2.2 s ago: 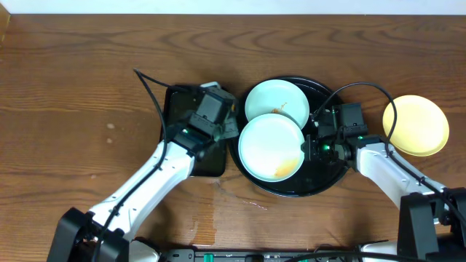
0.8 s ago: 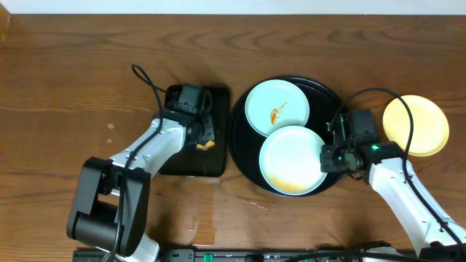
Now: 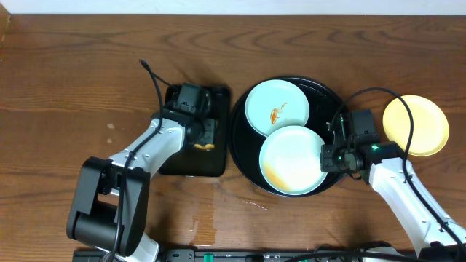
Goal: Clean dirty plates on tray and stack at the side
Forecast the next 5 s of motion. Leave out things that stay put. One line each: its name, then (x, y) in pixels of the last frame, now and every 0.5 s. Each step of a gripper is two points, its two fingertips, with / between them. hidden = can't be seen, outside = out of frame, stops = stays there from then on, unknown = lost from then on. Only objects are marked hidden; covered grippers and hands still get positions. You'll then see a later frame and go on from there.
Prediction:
pale green plate: (293, 160) (291, 160) (292, 160) (292, 160) (291, 160) (288, 159) (294, 162) (305, 163) (315, 155) (321, 154) (321, 140)
robot's right gripper: (327, 158)/(327, 158) (321, 165)/(327, 165) (318, 170)/(328, 170) (318, 170)/(328, 171) (319, 169)/(319, 169) (318, 163)/(318, 163) (326, 153)/(326, 153) (338, 156)/(338, 156) (349, 147)/(349, 147) (354, 145)/(354, 145) (346, 112)/(346, 112)

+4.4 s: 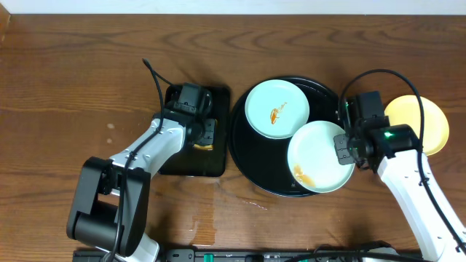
pale green plate: (321, 156) (321, 143) (321, 129) (320, 115) (356, 111) (391, 106) (407, 115) (417, 124) stops
pale green plate: (277, 109) (277, 109) (277, 109) (277, 109) (277, 109) (277, 109) (277, 109) (277, 109) (277, 109) (277, 111) (279, 121)
robot's right gripper: (352, 146)/(352, 146) (351, 116)/(351, 116) (332, 100)/(332, 100) (333, 98)/(333, 98) (354, 96)/(354, 96) (430, 110)/(430, 110) (456, 121)/(456, 121) (373, 92)/(383, 98) (305, 111)/(315, 112) (305, 119)/(309, 119) (310, 127)/(310, 127)

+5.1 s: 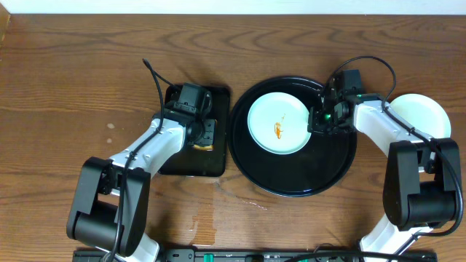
pale green plate: (280, 123) (282, 126) (285, 129) (288, 132) stops
robot's left gripper: (199, 132)/(206, 133) (199, 132)/(207, 133) (199, 132)/(207, 133) (199, 132)/(207, 133) (198, 132)/(207, 134) (196, 132)/(210, 134) (203, 124)/(204, 124) (195, 131)/(209, 133) (199, 132)/(204, 133) (195, 117)/(213, 120) (203, 120)/(204, 120)
robot's right gripper: (310, 128)/(310, 128) (316, 129)/(316, 129) (320, 133)/(323, 133) (319, 133)/(322, 134) (317, 139)/(320, 139) stops

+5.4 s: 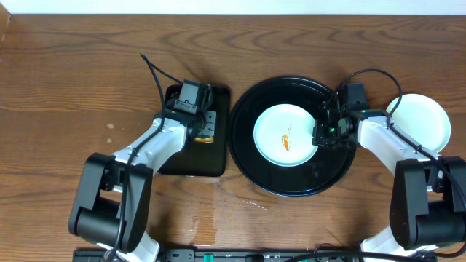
yellow and green sponge: (205, 127) (205, 127) (205, 125) (201, 103) (196, 80) (193, 66) (191, 63) (194, 67) (207, 86) (225, 100) (264, 110)
robot's left gripper: (194, 119)/(211, 121) (192, 125)/(210, 128) (201, 126)/(202, 126) (197, 102)/(199, 102) (189, 81)/(191, 82) (188, 72)/(189, 72) (187, 71)/(189, 71) (187, 77)/(189, 77) (201, 120)/(203, 120) (217, 100)/(219, 100) (271, 113)/(272, 114)

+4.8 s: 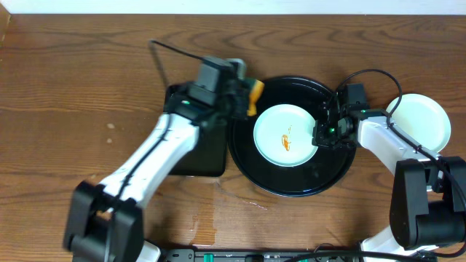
yellow and green sponge: (250, 97) (284, 129) (291, 131) (292, 124) (302, 124) (305, 141) (289, 122) (274, 121) (242, 120) (212, 117) (209, 121)
robot's left gripper: (248, 100)/(249, 100) (290, 134)/(291, 135) (289, 140)/(291, 140) (275, 124)/(276, 125) (298, 128)/(299, 128) (306, 144)/(307, 145) (283, 124)/(285, 125) (260, 132)/(261, 132) (237, 110)/(238, 110) (205, 118)/(207, 118) (204, 121)/(206, 121)

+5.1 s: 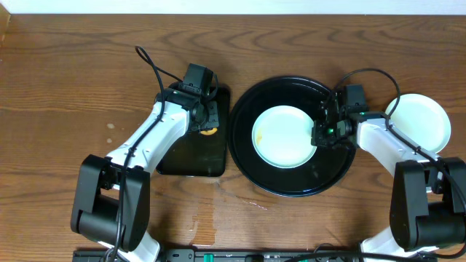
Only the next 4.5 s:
pale green plate: (285, 137) (300, 123) (316, 116) (312, 113) (312, 127) (310, 126) (309, 126) (308, 125) (304, 128) (299, 124)
robot's right gripper: (315, 138)/(315, 138) (332, 114)/(332, 114) (343, 101)/(343, 101) (319, 86)/(319, 86) (317, 79)/(317, 79) (342, 96)/(346, 95) (349, 124)/(356, 124) (334, 135)/(340, 136) (333, 134)/(333, 134) (331, 121)/(331, 121)

